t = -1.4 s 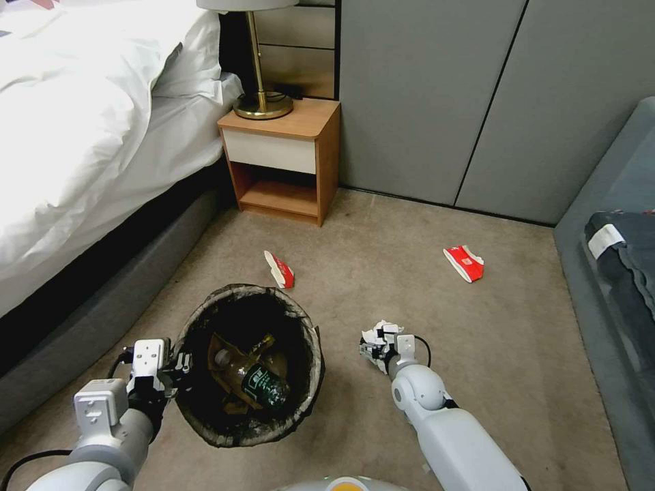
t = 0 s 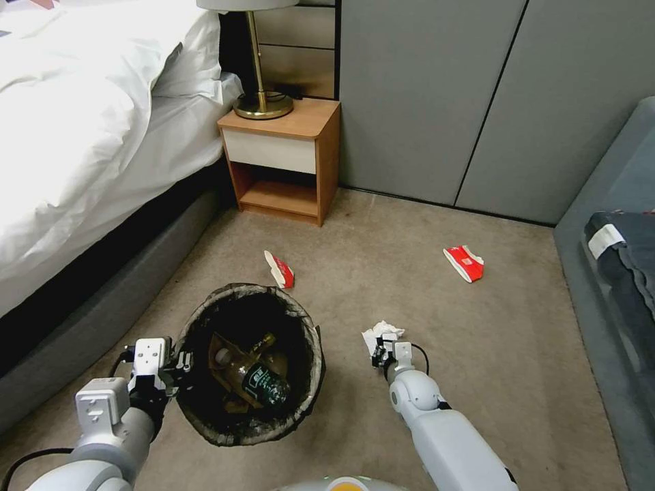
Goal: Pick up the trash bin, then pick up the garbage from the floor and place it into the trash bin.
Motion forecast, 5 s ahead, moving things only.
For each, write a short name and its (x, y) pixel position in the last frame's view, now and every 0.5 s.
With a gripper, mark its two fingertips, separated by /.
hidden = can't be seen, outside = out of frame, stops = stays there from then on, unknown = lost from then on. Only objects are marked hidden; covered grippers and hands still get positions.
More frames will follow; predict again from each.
crumpled white tissue: (382, 339) (373, 299) (365, 259) (347, 233) (292, 264) (259, 304) (254, 330) (271, 343) (276, 341) (271, 346) (255, 354)
robot's right gripper: (379, 346)/(377, 346) (382, 332)/(382, 332) (392, 256)/(392, 256) (341, 229)/(341, 229) (284, 274)/(284, 274) (255, 314)/(255, 314) (250, 337)/(243, 346) (267, 345)/(235, 377) (273, 335)/(230, 380) (270, 349)/(219, 384) (265, 361)/(209, 394)

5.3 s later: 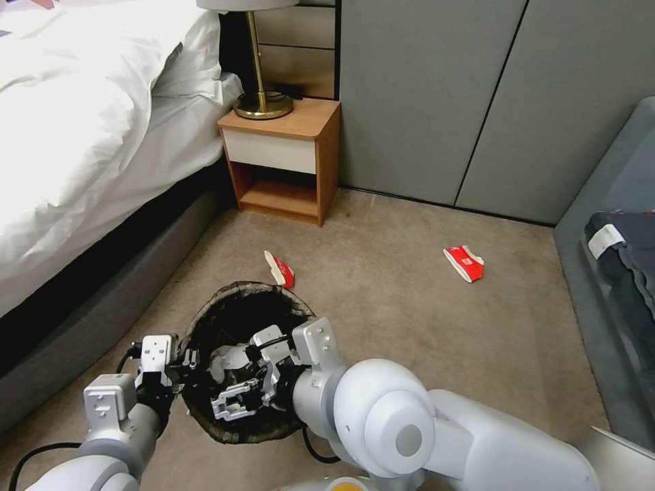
flattened red paper cup: (465, 263) (465, 263) (465, 263) (465, 263) (458, 261) (410, 250) (365, 242) (352, 243) (354, 252) (356, 264) (357, 280)
crushed red paper cup: (279, 270) (279, 270) (279, 270) (279, 270) (274, 271) (228, 285) (183, 302) (170, 311) (163, 324) (154, 340) (143, 364)
robot's right gripper: (265, 361)/(210, 393) (304, 261)/(256, 288) (398, 222)/(348, 238) (497, 259)/(443, 259) (517, 287)/(460, 285) (532, 292)/(472, 287) (535, 302)/(475, 296) (523, 302)/(464, 298) (514, 302)/(457, 299) (511, 304)/(454, 301) (505, 302)/(449, 299)

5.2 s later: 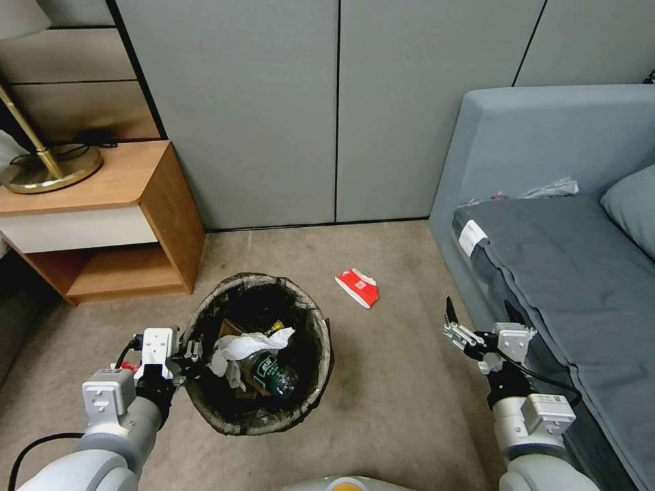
black-lined trash bin: (258, 354) (258, 354) (254, 360) (245, 370) (233, 374) (229, 374) (230, 375) stops
crumpled white tissue: (247, 351) (246, 352) (242, 358) (232, 368) (221, 372) (217, 372) (218, 373) stops
flattened red paper cup: (358, 287) (359, 306) (360, 313) stops
crushed red paper cup: (138, 375) hidden hidden hidden hidden (131, 426) (131, 426) (131, 426) (131, 426) hidden hidden
robot's left gripper: (199, 324)/(200, 324) (199, 324)/(199, 324) (195, 331)/(195, 331) (184, 343)/(185, 343) (174, 347)/(174, 347) (167, 347)/(167, 347) (172, 347)/(172, 347) stops
robot's right gripper: (505, 302)/(449, 299) (504, 303)/(448, 300) (488, 293)/(436, 293) (442, 280)/(400, 285) (400, 275)/(366, 282) (373, 277)/(342, 286) (372, 273)/(342, 282) (377, 280)/(348, 289) (380, 288)/(352, 298) (380, 295)/(352, 306) (381, 303)/(355, 314)

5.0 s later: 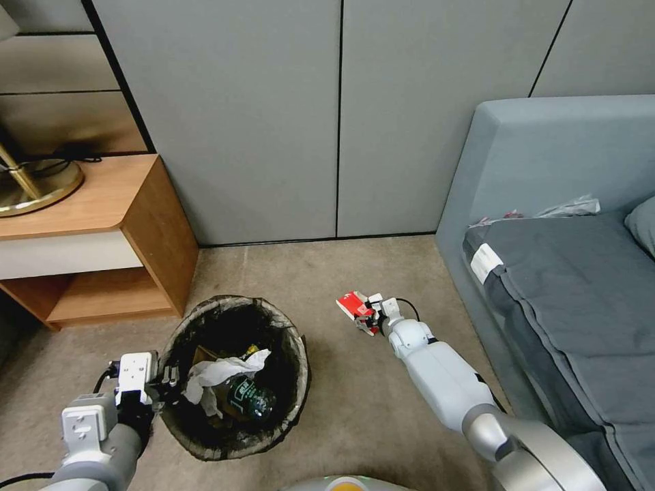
black-lined trash bin: (234, 377) (235, 378) (235, 378) (236, 376) (237, 375) (238, 374) (238, 375) (238, 375) (238, 374) (241, 371) (244, 367)
crumpled white tissue: (222, 375) (223, 375) (223, 375) (223, 373) (224, 372) (225, 372) (225, 373) (225, 373) (226, 372) (230, 367) (232, 363)
flattened red paper cup: (360, 313) (359, 312) (359, 308) (360, 279) (338, 243) (284, 254) (228, 302) (220, 332) (230, 347) (254, 354) (257, 352)
robot's left gripper: (174, 350)/(174, 350) (176, 350)/(176, 350) (175, 350)/(176, 350) (176, 349)/(176, 349) (177, 347)/(177, 347) (178, 346)/(178, 346) (178, 347)/(178, 347) (177, 348)/(178, 348) (178, 347)/(178, 347) (181, 344)/(181, 344) (184, 339)/(184, 339)
robot's right gripper: (381, 303)/(355, 314) (372, 302)/(360, 307) (367, 304)/(366, 304) (371, 276)/(371, 276) (357, 238)/(357, 238) (305, 244)/(305, 244) (247, 295)/(246, 295) (241, 326)/(241, 327) (250, 332)/(238, 349) (273, 298)/(239, 338) (342, 225)/(293, 261)

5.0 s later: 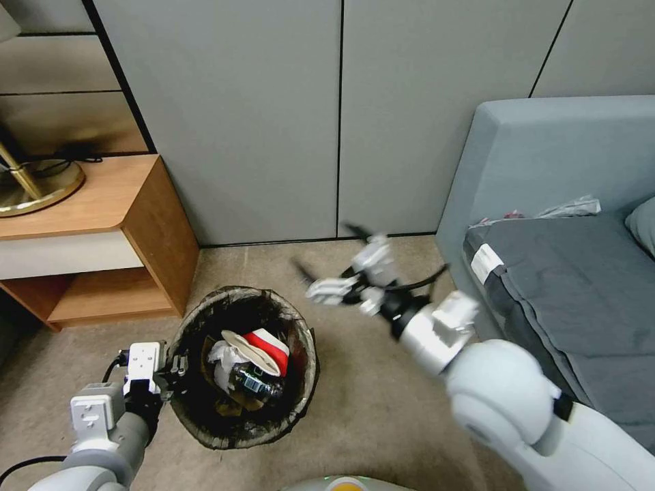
black-lined trash bin: (244, 367) (244, 363) (243, 359) (245, 356) (247, 356) (248, 354) (248, 354) (250, 352) (248, 352) (247, 354) (244, 359)
crumpled white tissue: (232, 363) (233, 359) (233, 356) (234, 352) (236, 351) (236, 349) (237, 348) (238, 347) (237, 347) (236, 348) (232, 353)
flattened red paper cup: (257, 352) (259, 349) (258, 345) (260, 341) (262, 340) (263, 339) (264, 339) (266, 338) (264, 338) (262, 338) (258, 344)
crushed red paper cup: hidden hidden hidden (152, 408) (165, 396) hidden hidden hidden (319, 322) (348, 323) (359, 323)
robot's left gripper: (184, 339)/(184, 339) (184, 336)/(185, 336) (184, 331)/(184, 331) (186, 328)/(187, 328) (188, 326)/(188, 326) (188, 325)/(188, 325) (189, 325)/(189, 325) (191, 322)/(191, 322) (190, 321)/(190, 321) (188, 322)/(188, 322) (185, 328)/(185, 328)
robot's right gripper: (342, 225)/(293, 261) (476, 224)/(419, 240) (501, 280)/(441, 285) (501, 286)/(442, 289) (498, 293)/(440, 295) (496, 293)/(439, 295) (499, 293)/(441, 293) (498, 294)/(440, 294) (494, 293)/(437, 293) (490, 293)/(434, 294) (469, 288)/(419, 289)

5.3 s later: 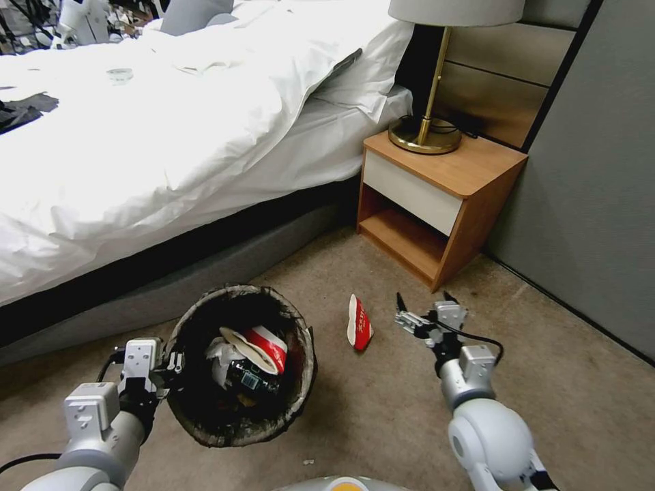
black-lined trash bin: (241, 365) (234, 372) stops
crumpled white tissue: (229, 359) (221, 367) stops
flattened red paper cup: (256, 350) (248, 357) stops
crushed red paper cup: (359, 323) (359, 323) (359, 323) (359, 323) (359, 323) (355, 322) (357, 317) (365, 285) (343, 229) (268, 232) (206, 288)
robot's left gripper: (181, 336)/(182, 336) (173, 344)/(174, 344) stops
robot's right gripper: (443, 293)/(398, 295) (384, 293)/(347, 295) (370, 299)/(336, 299) (363, 309)/(331, 310) (367, 319)/(335, 319) (361, 321)/(345, 322) (355, 320)/(355, 320) (372, 285)/(371, 285) (353, 219)/(353, 219) (264, 226)/(264, 226) (207, 295)/(207, 295)

